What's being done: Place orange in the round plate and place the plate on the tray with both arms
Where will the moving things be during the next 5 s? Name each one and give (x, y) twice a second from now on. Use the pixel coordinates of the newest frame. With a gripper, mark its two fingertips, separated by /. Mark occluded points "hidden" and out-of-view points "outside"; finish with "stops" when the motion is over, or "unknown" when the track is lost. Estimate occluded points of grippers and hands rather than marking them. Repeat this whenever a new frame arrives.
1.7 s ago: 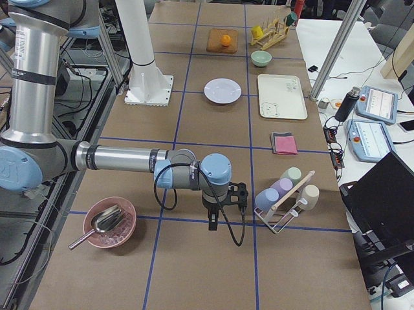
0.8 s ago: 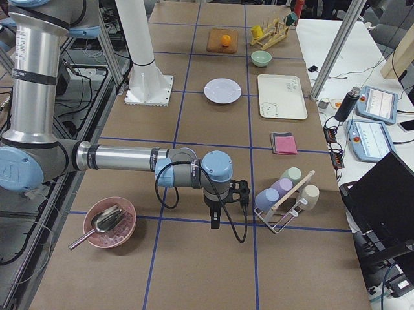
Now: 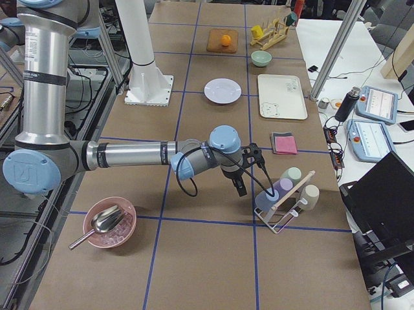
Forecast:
orange: (226, 40) (226, 40) (226, 40) (226, 40) (226, 40) (226, 40) (228, 51) (231, 68) (230, 81) (222, 89) (218, 92)
robot's left gripper: outside/(231, 3) (233, 18)/(230, 24) (232, 32)/(229, 38) (231, 37)/(227, 43) (230, 40)/(226, 47) (230, 41)/(227, 46) (236, 46)/(234, 52) (240, 66)/(240, 71) (233, 83)/(234, 90) (225, 89)/(225, 96) (228, 81)/(228, 90)
robot's right gripper: (233, 171)/(242, 191) (235, 165)/(242, 184) (235, 165)/(242, 184) (235, 165)/(242, 184) (235, 165)/(242, 184) (235, 165)/(242, 184) (235, 165)/(242, 184) (236, 164)/(242, 183) (235, 164)/(242, 183) (236, 164)/(242, 183) (238, 158)/(243, 177)

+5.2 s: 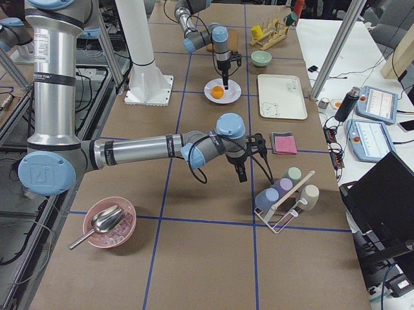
orange: (217, 92) hidden hidden hidden (220, 92) (220, 92) (220, 92) (221, 90) (229, 87) (243, 82) (263, 75)
white round plate: (223, 90) (223, 90) (223, 90) (223, 90) (223, 90) (223, 90) (223, 90) (224, 90) (226, 88) (238, 83) (256, 75)
robot's left gripper: (234, 71)/(233, 79) (246, 39)/(243, 46) (249, 7)/(245, 13) outside outside outside stops
robot's right gripper: (241, 147)/(243, 167) (245, 119)/(241, 137) (238, 98)/(231, 115) (223, 89)/(216, 104) (215, 87)/(208, 101) (217, 90)/(210, 103) (218, 96)/(213, 106) (222, 99)/(219, 103) (224, 96)/(223, 98) (234, 93)/(233, 94) (252, 82)/(252, 83)

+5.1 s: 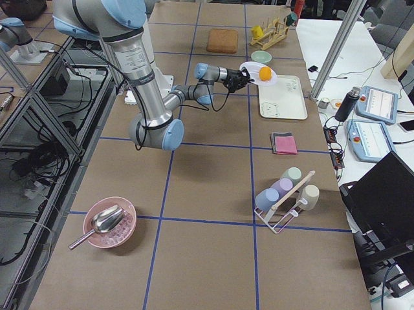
orange: (265, 74) (282, 87) (289, 93) stops
white round plate: (258, 74) (276, 87) (282, 93) stops
robot's right gripper: (256, 82)/(255, 83) (277, 94)/(276, 94) (275, 91)/(271, 98) (263, 98)/(260, 111) (265, 113)/(267, 126) (264, 143)/(271, 159) (240, 179)/(244, 200) (225, 189)/(227, 211) (219, 194)/(221, 216) (220, 193)/(221, 215) (220, 191)/(222, 213)

